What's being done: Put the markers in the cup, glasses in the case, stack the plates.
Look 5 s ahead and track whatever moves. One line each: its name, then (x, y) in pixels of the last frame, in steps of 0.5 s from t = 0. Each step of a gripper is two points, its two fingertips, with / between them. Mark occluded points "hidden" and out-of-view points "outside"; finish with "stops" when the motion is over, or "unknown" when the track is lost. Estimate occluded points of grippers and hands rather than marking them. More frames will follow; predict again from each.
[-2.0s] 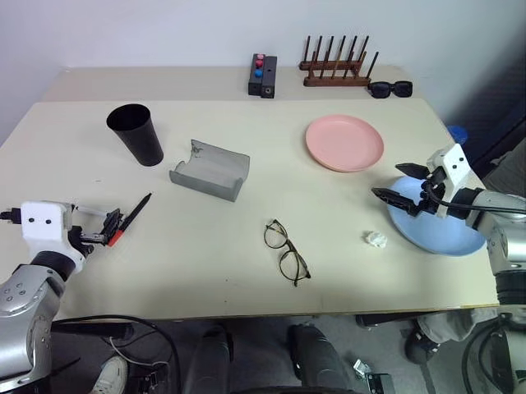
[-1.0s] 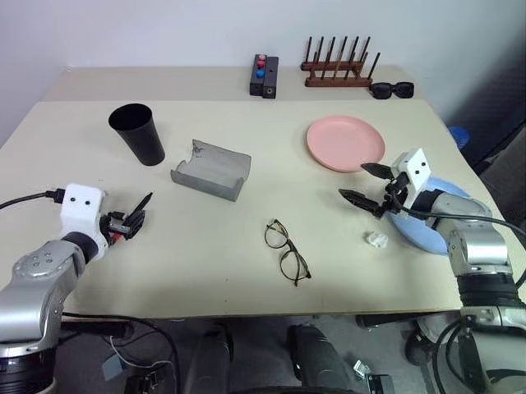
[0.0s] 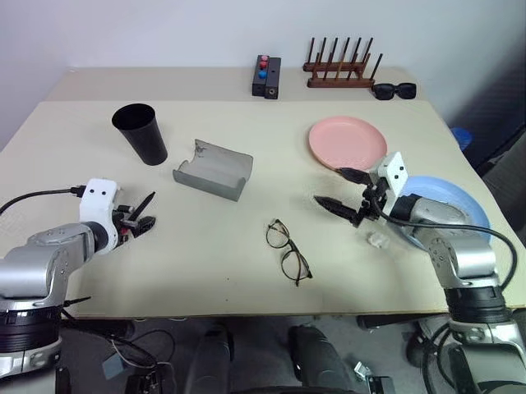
black and red marker: (131, 218) (141, 218) (112, 118) (106, 76) (117, 84) (122, 89) hidden (146, 131) stops
left gripper: (155, 218)/(126, 214) (147, 215)/(138, 213) (117, 119)/(108, 121) (110, 78)/(102, 80) (122, 87)/(113, 88) (131, 89)/(108, 96) (141, 87)/(88, 107) (69, 115)/(23, 141) (111, 179)/(80, 198) (120, 199)/(107, 209) (99, 176)/(92, 181)
right gripper: (313, 196)/(334, 170) (287, 240)/(293, 198) (264, 224)/(274, 183) (240, 215)/(252, 172) (227, 208)/(243, 166) (222, 207)/(239, 164) (220, 208)/(237, 165) (220, 209)/(237, 167) (224, 222)/(238, 179) (231, 232)/(241, 188) (229, 226)/(242, 183)

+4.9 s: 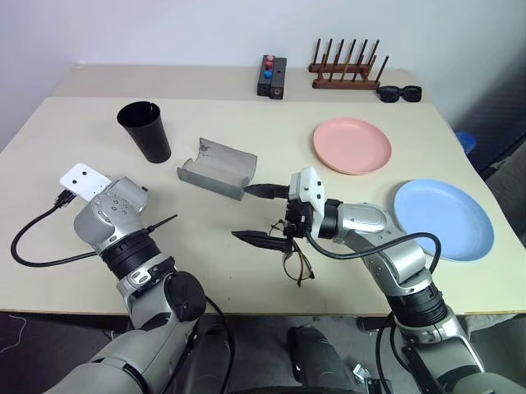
white marker with black cap: hidden (28, 61) (116, 57) (120, 75) hidden hidden hidden hidden hidden hidden hidden
grey glasses case: (213, 171) (213, 171) (213, 171) (213, 171) (213, 171) (213, 171) (213, 171) (213, 179) (216, 199) (219, 216) (234, 191)
left gripper: (114, 202)/(108, 207) (38, 72)/(30, 76) (123, 72)/(115, 74) (127, 87)/(119, 89) (145, 96)/(102, 107) (168, 136)/(136, 132) (192, 177)/(170, 158) (206, 203)/(193, 180) (207, 224)/(198, 208) (210, 241)/(204, 232) (230, 215)/(225, 206)
right gripper: (231, 232)/(242, 189) (224, 200)/(242, 161) (235, 163)/(261, 132) (238, 164)/(264, 135) (238, 164)/(264, 135) (249, 193)/(268, 158) (260, 222)/(272, 182) (274, 234)/(285, 193) (279, 232)/(290, 192) (284, 231)/(295, 192) (286, 236)/(298, 199)

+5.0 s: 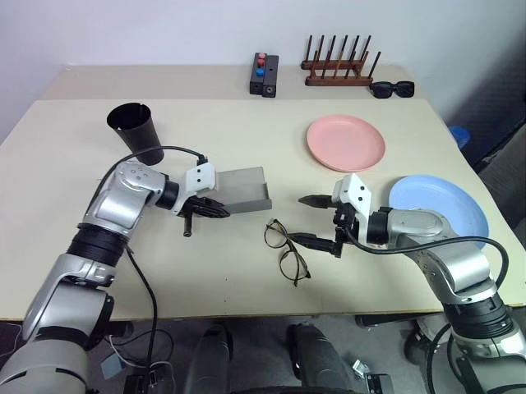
thin-framed eyeglasses: (288, 251) (288, 251) (288, 251) (289, 251) (292, 248) (293, 247) (294, 247) (296, 243) (264, 196) (239, 180) (247, 194)
left gripper: (230, 215)/(225, 206) (233, 223)/(231, 209) (223, 233)/(218, 215) (216, 243)/(208, 222) (215, 239)/(205, 221) (227, 245)/(217, 226) (232, 257)/(222, 237) (228, 267)/(219, 248) (199, 240)/(187, 224) (186, 227)/(172, 213) (187, 222)/(172, 209)
right gripper: (286, 236)/(298, 199) (289, 248)/(303, 218) (282, 249)/(298, 222) (281, 247)/(294, 228) (289, 242)/(295, 234) (286, 246)/(298, 228) (290, 244)/(298, 234) (296, 239)/(300, 233) (264, 191)/(269, 186) (239, 175)/(243, 170) (245, 190)/(249, 185)

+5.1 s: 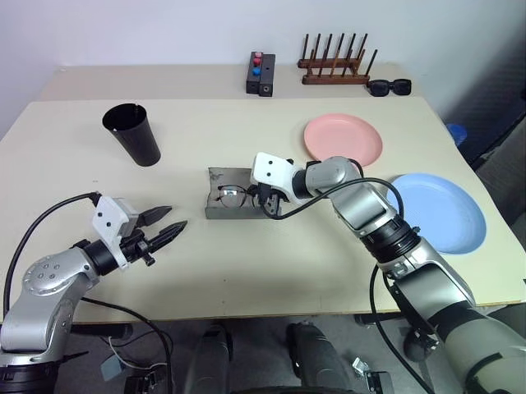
grey glasses case: (242, 194) (246, 194) (250, 194) (250, 201) (250, 208) stops
pink plate: (346, 144) (346, 144) (346, 144) (346, 144) (346, 144) (346, 143) (361, 145) (430, 166) (445, 213) stops
crumpled white paper: hidden hidden (376, 240) (376, 240) (376, 240) (376, 240) (377, 240) (381, 241) (381, 241) (384, 243) (395, 216)
left gripper: (187, 221)/(173, 208) (205, 186)/(194, 178) (226, 144)/(220, 140) (238, 171)/(233, 167) (245, 193)/(240, 188) (250, 182)/(247, 178) (260, 207)/(256, 204) (271, 213)/(267, 209) (287, 219)/(283, 216) (284, 227)/(280, 223) (286, 216)/(283, 213)
right gripper: (247, 193)/(251, 188) (253, 210)/(258, 192) (261, 231)/(267, 197) (290, 223)/(301, 194) (311, 206)/(327, 183) (330, 180)/(346, 162) (352, 179)/(359, 170) (417, 206)/(426, 198) (426, 246)/(440, 219) (372, 254)/(385, 233) (393, 219)/(399, 213)

